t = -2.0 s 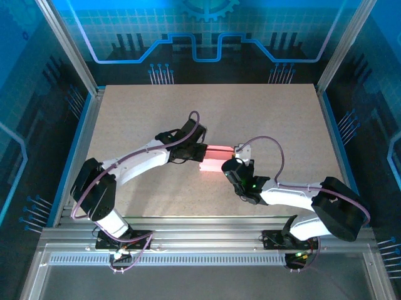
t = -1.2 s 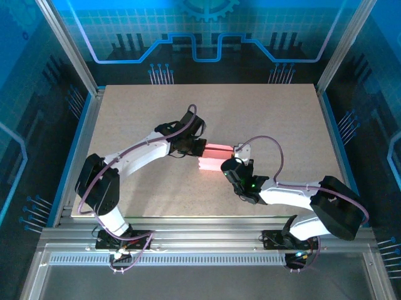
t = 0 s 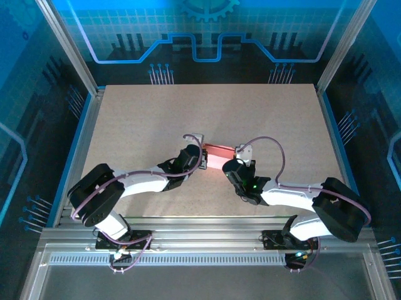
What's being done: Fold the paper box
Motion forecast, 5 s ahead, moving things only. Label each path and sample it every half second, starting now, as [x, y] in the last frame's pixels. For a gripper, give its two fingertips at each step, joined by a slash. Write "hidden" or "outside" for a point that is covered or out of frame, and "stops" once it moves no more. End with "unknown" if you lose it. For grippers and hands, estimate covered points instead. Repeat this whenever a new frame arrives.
pink paper box: [218, 158] [218, 158] [217, 158] [216, 157] [216, 157] [216, 157] [216, 157] [215, 158] [215, 159] [213, 161] [212, 163]
robot's left gripper: [203, 150]/[203, 150] [201, 152]/[206, 153] [191, 158]/[208, 163] [192, 145]/[203, 149] [201, 148]/[207, 153] [199, 139]/[206, 143] [205, 137]/[207, 138] [200, 144]/[202, 144] [199, 146]/[202, 146] stops
robot's right gripper: [239, 156]/[239, 156] [238, 155]/[239, 155] [237, 155]/[237, 155] [237, 155]/[237, 155] [237, 155]/[237, 155] [237, 155]/[237, 155] [237, 155]/[237, 155] [236, 155]/[236, 155] [236, 154]/[236, 154] [233, 157]/[241, 157] [230, 160]/[244, 159]

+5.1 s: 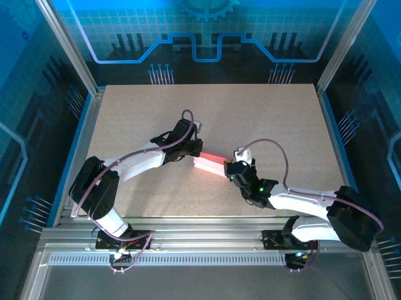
robot's right gripper: [230, 161]/[244, 159] [226, 165]/[245, 161] [223, 169]/[242, 163] [221, 172]/[239, 164] [219, 178]/[237, 165] [222, 186]/[237, 171] [222, 161]/[236, 158] [219, 169]/[234, 166] stops

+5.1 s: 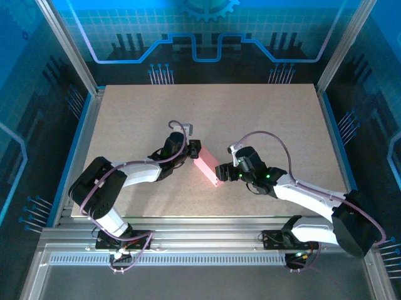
pink paper box: [209, 167] [209, 167] [210, 167] [211, 167] [211, 165] [214, 163] [216, 162] [218, 162] [218, 162] [220, 159] [224, 152]
robot's left gripper: [198, 144]/[199, 145] [198, 144]/[199, 144] [197, 144]/[199, 144] [190, 148]/[199, 148] [193, 153]/[203, 154] [198, 149]/[204, 150] [200, 148]/[206, 148] [201, 147]/[207, 148] [202, 147]/[207, 148] [202, 147]/[208, 148] [191, 148]/[208, 149]
robot's right gripper: [218, 168]/[234, 163] [208, 163]/[221, 156] [209, 169]/[217, 161] [211, 170]/[218, 162] [212, 169]/[218, 161] [211, 166]/[224, 154] [233, 153]/[245, 157] [230, 164]/[236, 168] [230, 157]/[244, 158] [222, 167]/[231, 156] [229, 162]/[234, 154]

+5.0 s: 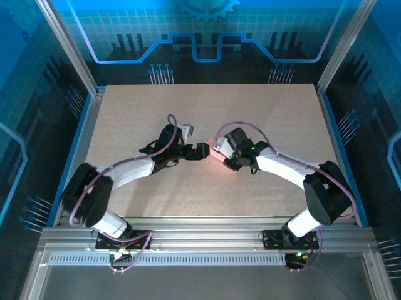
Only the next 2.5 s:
pink paper box: [224, 152] [229, 131] [229, 133] stops
robot's left gripper: [190, 148]/[207, 149] [157, 144]/[176, 142] [145, 145]/[166, 143] [130, 144]/[152, 144] [128, 142]/[149, 141] [130, 139]/[151, 139]
robot's right gripper: [229, 161]/[234, 153] [235, 138]/[240, 130] [225, 143]/[242, 127] [258, 139]/[280, 135] [260, 143]/[281, 139] [258, 142]/[279, 139]

